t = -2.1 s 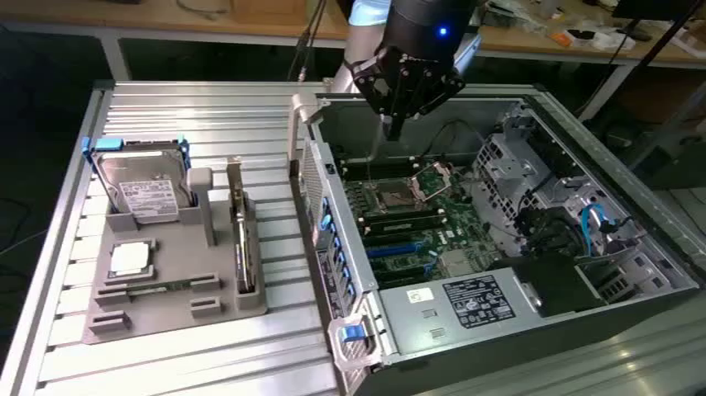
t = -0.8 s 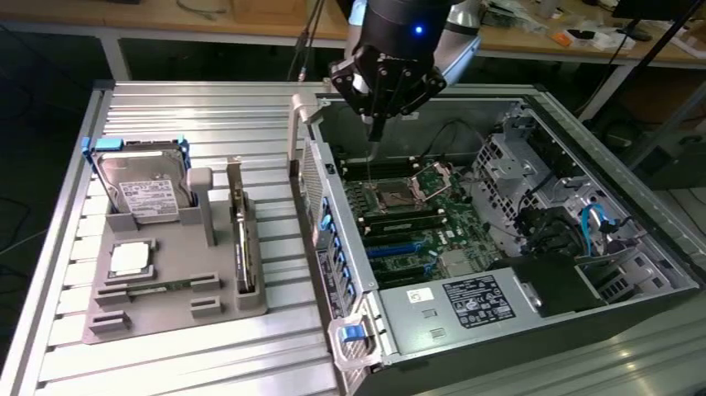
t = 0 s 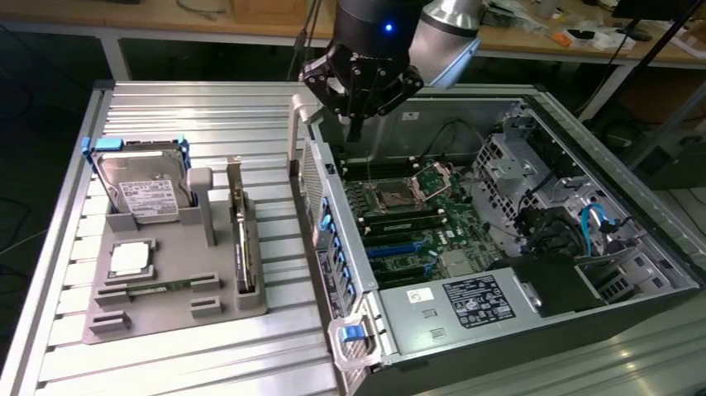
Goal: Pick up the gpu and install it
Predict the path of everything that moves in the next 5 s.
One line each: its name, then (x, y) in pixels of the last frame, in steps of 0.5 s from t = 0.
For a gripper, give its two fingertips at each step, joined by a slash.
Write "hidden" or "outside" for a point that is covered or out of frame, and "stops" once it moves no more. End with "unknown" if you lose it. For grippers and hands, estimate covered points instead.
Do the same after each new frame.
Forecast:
gripper: (353, 136)/(352, 136) (341, 137)/(341, 137) (329, 137)/(329, 137) (311, 138)/(310, 138) (296, 139)/(295, 139) (285, 139)/(285, 139) (272, 140)/(271, 140) (260, 141)/(259, 141) (245, 141)/(244, 141) (230, 142)/(230, 142) (219, 142)/(218, 142)

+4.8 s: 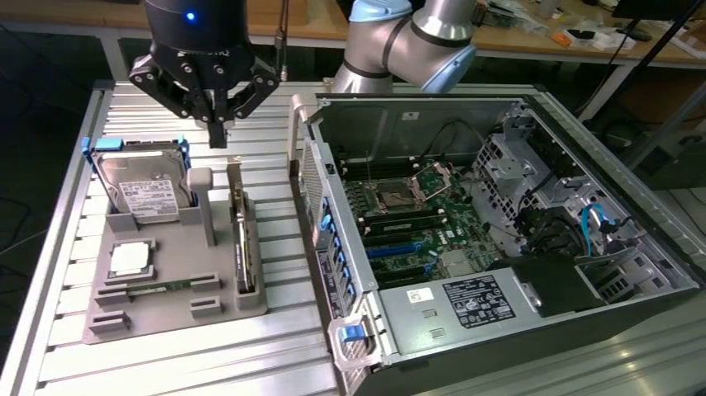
gripper: (221, 142)/(221, 142) (219, 142)/(218, 142) (219, 142)/(218, 142) (219, 142)/(218, 142) (228, 142)/(209, 143) (238, 141)/(198, 142) (240, 146)/(197, 147) (240, 152)/(198, 153) (240, 159)/(199, 160) (240, 167)/(199, 169) (241, 175)/(200, 177)

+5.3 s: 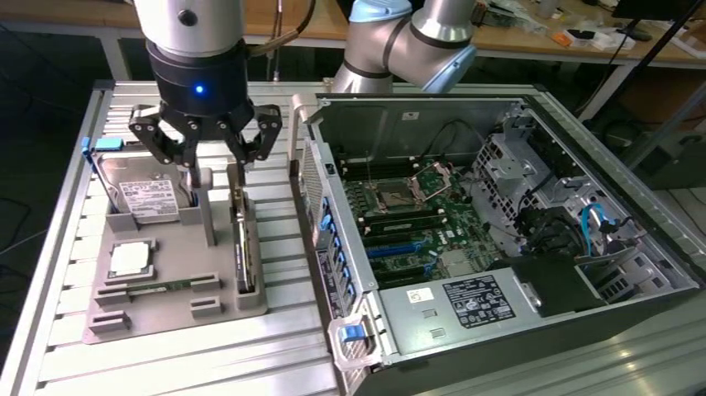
gripper: (241, 180)/(201, 182) (242, 189)/(203, 192) (246, 197)/(207, 200) (247, 205)/(209, 209) (249, 216)/(211, 219) (252, 222)/(215, 225) (256, 227)/(219, 231) (257, 232)/(221, 236) (258, 236)/(222, 240) (258, 240)/(223, 244) (260, 244)/(225, 248)

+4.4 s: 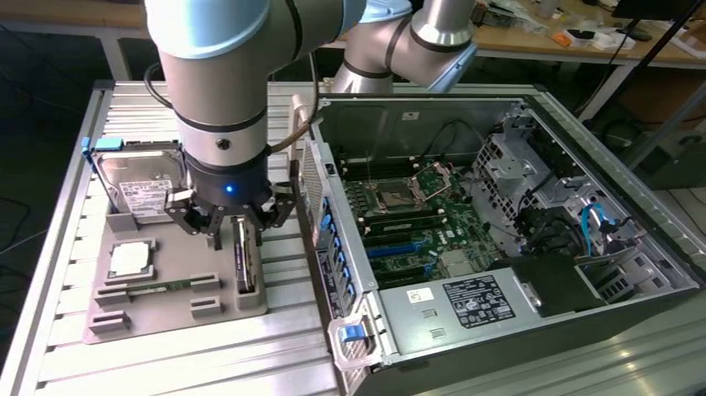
gripper: (258, 239)/(223, 243) (260, 243)/(225, 247) (261, 246)/(226, 250) (261, 246)/(226, 250) (261, 246)/(226, 250) (261, 246)/(227, 250) (252, 248)/(236, 250) (250, 249)/(237, 250) (250, 249)/(237, 250) (250, 247)/(237, 248) (249, 242)/(236, 244)

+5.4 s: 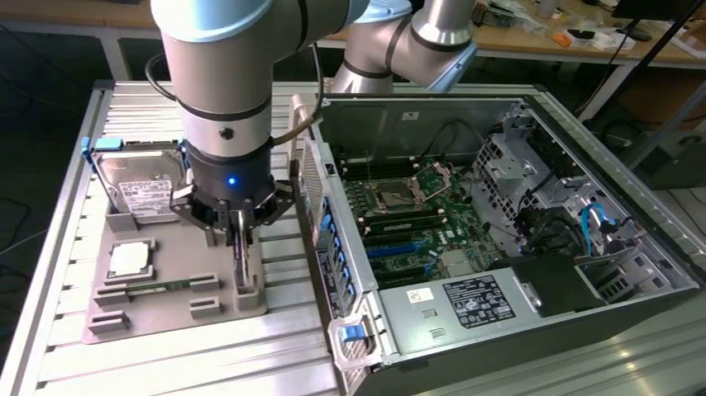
graphics card: (239, 227) (238, 223) (237, 219) (237, 214) (236, 209) (235, 203) (234, 198) (233, 192) (232, 185) (231, 179) (230, 173)
gripper: (249, 238)/(235, 240) (248, 234)/(234, 235) (247, 229)/(233, 230) (246, 223)/(232, 225) (246, 217)/(231, 218) (245, 212)/(230, 213) (244, 206)/(229, 207) (243, 199)/(228, 200) (243, 191)/(226, 192) (242, 185)/(225, 186) (241, 179)/(224, 179)

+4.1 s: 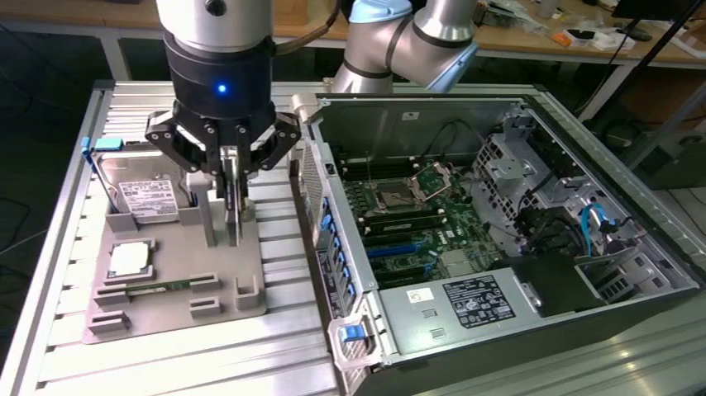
graphics card: (232, 184) (231, 178) (230, 172) (229, 166) (228, 160) (227, 154) (226, 147) (227, 145) (230, 143) (238, 143) (246, 143)
gripper: (242, 190)/(226, 191) (242, 184)/(225, 184) (241, 178)/(224, 178) (240, 171)/(223, 172) (239, 165)/(221, 165) (239, 158)/(220, 158) (238, 151)/(219, 151) (238, 147)/(219, 147) (241, 147)/(222, 147) (248, 147)/(229, 147) (256, 147)/(237, 147)

